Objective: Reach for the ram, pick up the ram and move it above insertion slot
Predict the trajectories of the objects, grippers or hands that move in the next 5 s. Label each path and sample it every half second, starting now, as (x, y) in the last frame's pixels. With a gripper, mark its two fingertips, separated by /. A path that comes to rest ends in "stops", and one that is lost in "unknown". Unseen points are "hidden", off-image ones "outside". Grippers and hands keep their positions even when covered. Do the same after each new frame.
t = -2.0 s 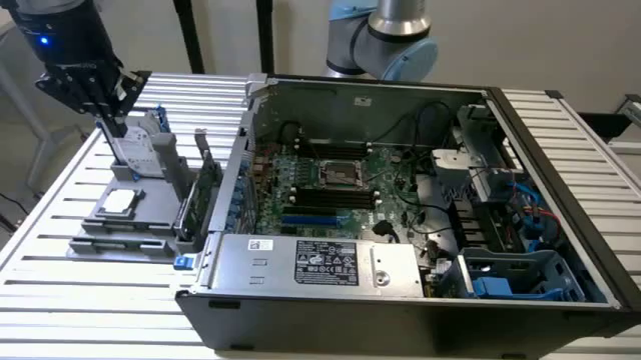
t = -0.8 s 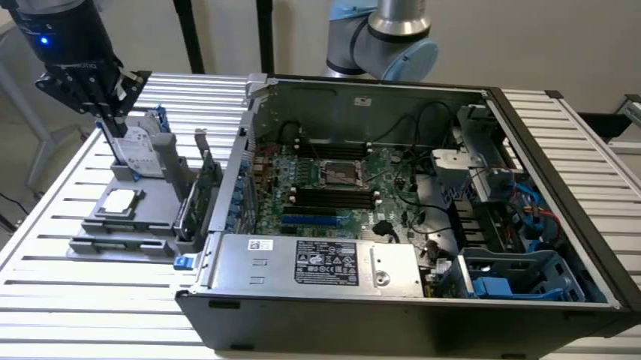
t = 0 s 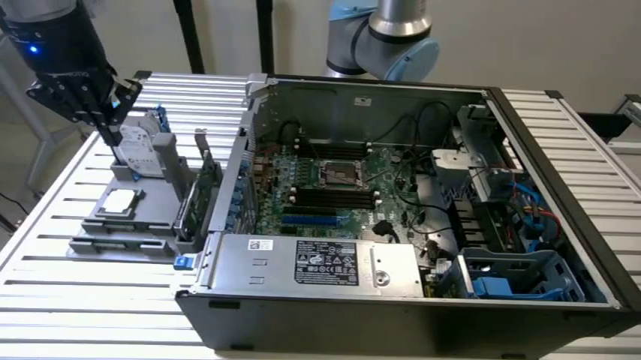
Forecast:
gripper: (116, 141)/(116, 141) (109, 152)/(109, 152) (103, 166)/(102, 166) (96, 179)/(95, 179) (93, 180)/(93, 180) stops

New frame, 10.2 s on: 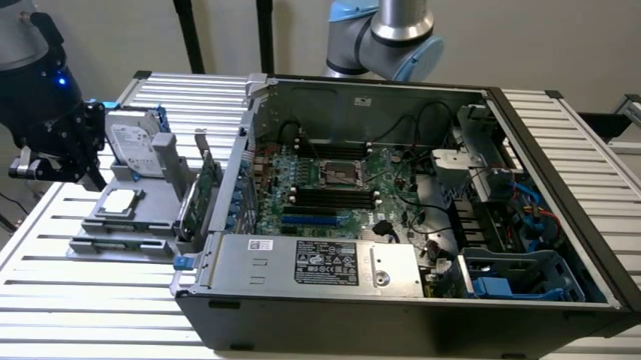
gripper: (97, 186)/(96, 187) (98, 184)/(94, 189) (102, 180)/(90, 195) (106, 180)/(90, 202) (108, 185)/(92, 207) (111, 189)/(95, 211) (113, 194)/(98, 216) (114, 199)/(99, 221) (111, 204)/(96, 226) (112, 209)/(97, 231) (114, 213)/(100, 236)

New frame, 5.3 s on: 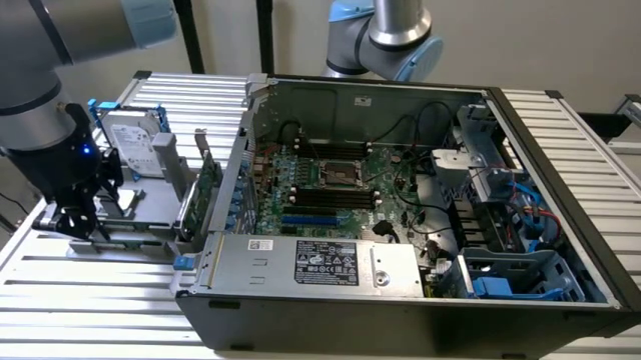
gripper: (116, 216)/(101, 238) (118, 220)/(104, 242) (120, 224)/(106, 246) (121, 227)/(108, 249) (123, 229)/(109, 252) (123, 231)/(110, 253) (124, 233)/(111, 255) (125, 235)/(112, 257) (124, 237)/(114, 255) (124, 240)/(116, 253) (123, 242)/(118, 250)

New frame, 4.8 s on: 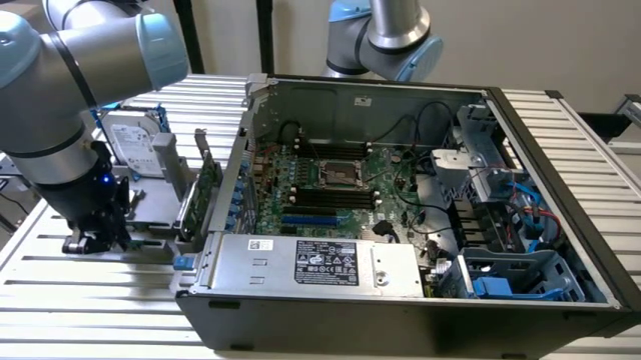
green RAM stick: (121, 245) (121, 245) (121, 245) (121, 245) (121, 245) (120, 244) (118, 241) (115, 235) (112, 227) (110, 219) (109, 210)
gripper: (123, 240)/(117, 252) (123, 242)/(119, 250) (122, 245)/(121, 248) (122, 245)/(121, 247) (122, 245)/(121, 247) (121, 244)/(120, 246) (120, 243)/(119, 245) (117, 238)/(116, 240) (111, 229)/(110, 231) (107, 220)/(106, 222) (112, 209)/(111, 212)

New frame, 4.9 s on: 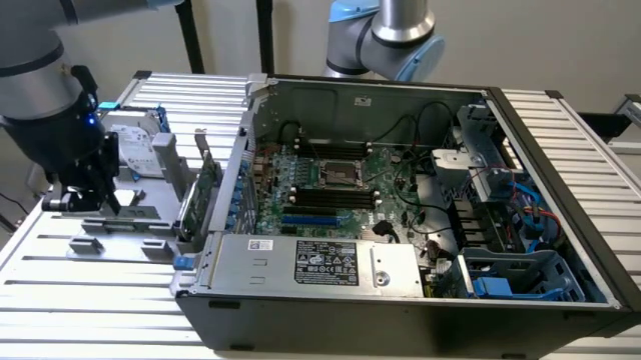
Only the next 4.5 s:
green RAM stick: (108, 212) (115, 201) (122, 189) (130, 177) (141, 166) (156, 158) (176, 157) (195, 156) (215, 155) (231, 153)
gripper: (111, 212)/(110, 214) (118, 200)/(116, 203) (125, 189)/(123, 191) (132, 176)/(131, 179) (143, 163)/(142, 165) (160, 155)/(159, 157) (180, 153)/(179, 156) (200, 152)/(200, 155) (220, 151)/(220, 154) (240, 150)/(240, 153)

